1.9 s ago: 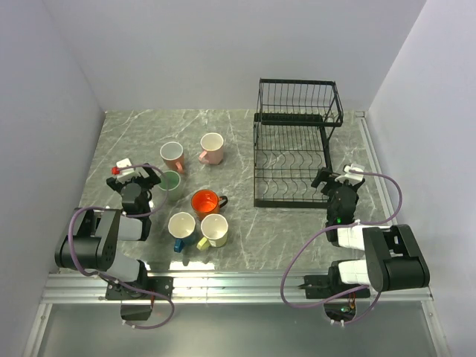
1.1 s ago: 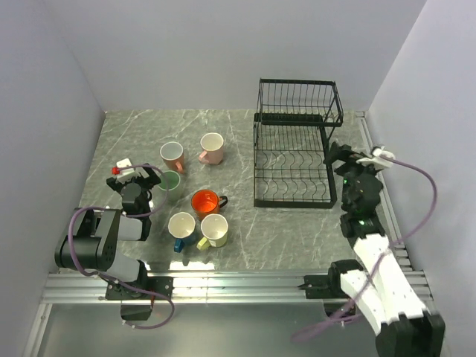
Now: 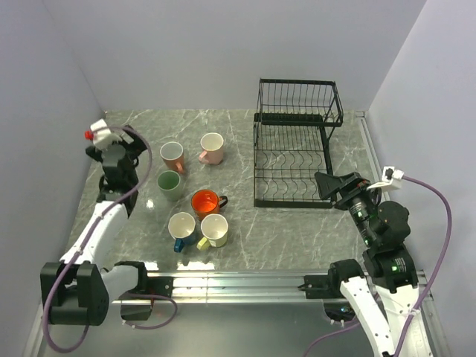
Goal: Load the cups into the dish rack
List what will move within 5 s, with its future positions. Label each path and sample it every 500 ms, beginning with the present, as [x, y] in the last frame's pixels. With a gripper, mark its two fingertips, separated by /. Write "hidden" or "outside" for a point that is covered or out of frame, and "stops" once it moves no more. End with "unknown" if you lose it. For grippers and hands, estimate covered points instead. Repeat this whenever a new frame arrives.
light green cup: [170, 185] [170, 185] [170, 185] [170, 185] [175, 161] [186, 136] [236, 147] [265, 153] [269, 150] [266, 145] [262, 135]
robot's left gripper: [111, 146]/[134, 132] [126, 139]/[145, 123] [140, 181]/[159, 167] [149, 195]/[168, 185] [160, 187]/[160, 187] [177, 139]/[177, 139] [233, 151]/[233, 151] [257, 156]/[257, 156] [254, 147]/[254, 147] [254, 150]/[254, 150] [248, 151]/[256, 148]
robot's right gripper: [317, 172]/[334, 179] [300, 179]/[318, 181] [290, 181]/[309, 185] [287, 191]/[307, 194] [289, 194]/[310, 197] [275, 172]/[289, 175] [266, 146]/[269, 156] [263, 144]/[265, 155] [266, 148]/[266, 159] [265, 144]/[265, 155] [265, 132]/[267, 141]

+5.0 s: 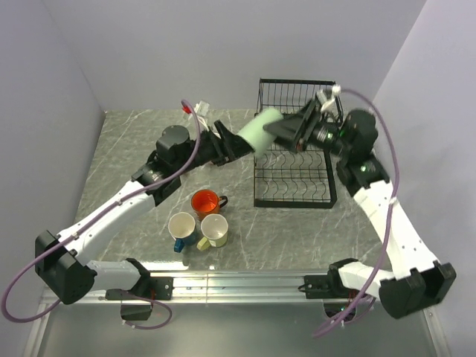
light green cup: [262, 131] [290, 66] [322, 87] [336, 88] hidden hidden hidden [325, 95] stops
robot's left gripper: [247, 150]/[256, 146] [220, 160]/[236, 156] [209, 160]/[224, 157] [209, 164]/[223, 160] [212, 165]/[226, 162] [209, 166]/[222, 163] [209, 169]/[222, 166] [200, 158]/[213, 154] [197, 147]/[210, 143] [202, 153]/[202, 153] [212, 150]/[212, 150]
robot's right gripper: [265, 126]/[268, 135] [288, 56]/[303, 65] [319, 79]/[337, 88] [337, 74]/[353, 84] [321, 86]/[321, 86] [315, 104]/[315, 104] [312, 97]/[312, 97] [306, 104]/[319, 110] [306, 132]/[318, 137] [307, 135]/[320, 139] [290, 132]/[307, 136]

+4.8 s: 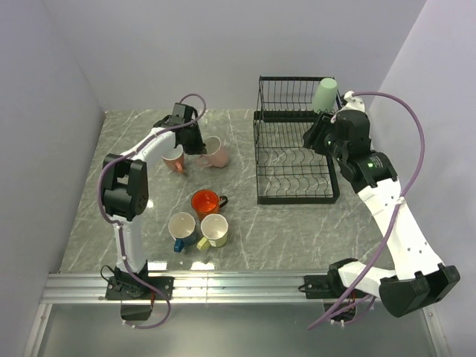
light pink mug: [213, 152] [222, 136] [223, 124] [219, 121] [216, 117] [212, 109] [212, 105] [215, 106] [223, 108] [261, 80] [300, 54]
robot's left gripper: [205, 152]/[205, 152] [220, 140]/[220, 140] [219, 123]/[219, 123] [217, 126]/[217, 126] [217, 123]/[217, 122] [213, 117]/[212, 117] [212, 112]/[212, 112] [219, 120]/[216, 115] [227, 124]/[223, 117] [231, 130]/[227, 122] [232, 136]/[230, 130]
robot's right gripper: [304, 135]/[318, 139] [268, 131]/[283, 136] [240, 140]/[253, 142] [225, 136]/[239, 135] [219, 136]/[233, 134] [213, 126]/[218, 126] [214, 119]/[216, 120] [218, 121]/[219, 122] [227, 120]/[228, 122] [256, 100]/[257, 102] [300, 66]/[302, 67]

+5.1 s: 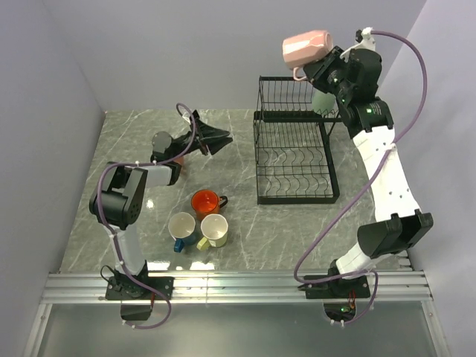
light pink mug: [307, 50] [300, 79] [303, 87] [303, 88] [301, 94] hidden hidden [305, 95] stops
robot's left gripper: [232, 139]/[229, 133] [221, 127]/[223, 122] [213, 146]/[217, 141] [212, 149]/[216, 144] [212, 151]/[216, 146] [212, 156]/[216, 151] [211, 158]/[214, 153] [179, 149]/[184, 145] [164, 144]/[169, 140] [169, 145]/[176, 140] [175, 146]/[183, 141]
robot's right gripper: [306, 68]/[309, 69] [303, 95]/[306, 96] [309, 97]/[312, 98] [309, 97]/[313, 97] [305, 104]/[308, 105] [299, 105]/[312, 106] [293, 106]/[309, 107] [257, 132]/[274, 131] [256, 159]/[274, 158] [259, 163]/[276, 161] [260, 164]/[278, 161]

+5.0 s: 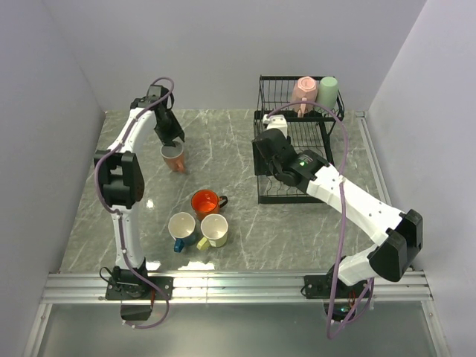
salmon mug with flower print: [173, 157] [168, 157] [190, 148] [210, 116] [216, 111] [222, 106] [234, 102] [254, 97] [274, 91] stops
robot's left gripper: [175, 146]/[183, 142] [179, 151]/[179, 151] [196, 139]/[197, 138] [201, 104]/[201, 104] [210, 104]/[210, 103] [216, 101]/[216, 101] [226, 111]/[221, 102] [215, 135]/[214, 121] [184, 150]/[187, 140] [172, 155]/[175, 147] [170, 156]/[173, 149]
robot's right gripper: [260, 164]/[278, 161] [263, 164]/[280, 162] [243, 140]/[258, 143] [230, 135]/[242, 139] [223, 134]/[236, 136] [214, 128]/[220, 130] [223, 125]/[225, 125] [260, 99]/[263, 100] [274, 99]/[277, 99] [274, 105]/[277, 105] [272, 106]/[282, 107]

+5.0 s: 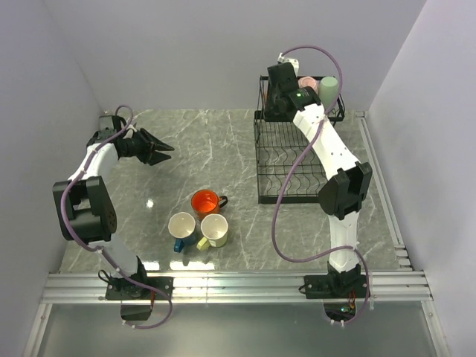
orange mug with black handle: [207, 204] [207, 204] [207, 204] [207, 204] [207, 204] [207, 204] [207, 204] [209, 200] [209, 200] [209, 199] [208, 193]
robot's left gripper: [170, 156]/[173, 149] [171, 157]/[173, 150] [170, 159]/[173, 152] [168, 166]/[171, 159] [189, 179]/[195, 175] [190, 193]/[197, 191] [188, 201]/[196, 199] [194, 203]/[198, 202] [196, 203]/[200, 202] [196, 205]/[202, 204] [196, 201]/[197, 200]
robot's right gripper: [273, 107]/[283, 108] [272, 110]/[283, 110] [268, 115]/[282, 116] [266, 126]/[281, 126] [283, 158]/[298, 160] [288, 164]/[303, 166] [288, 166]/[302, 168] [289, 170]/[304, 172] [288, 172]/[302, 174] [285, 176]/[299, 178] [277, 177]/[291, 178]

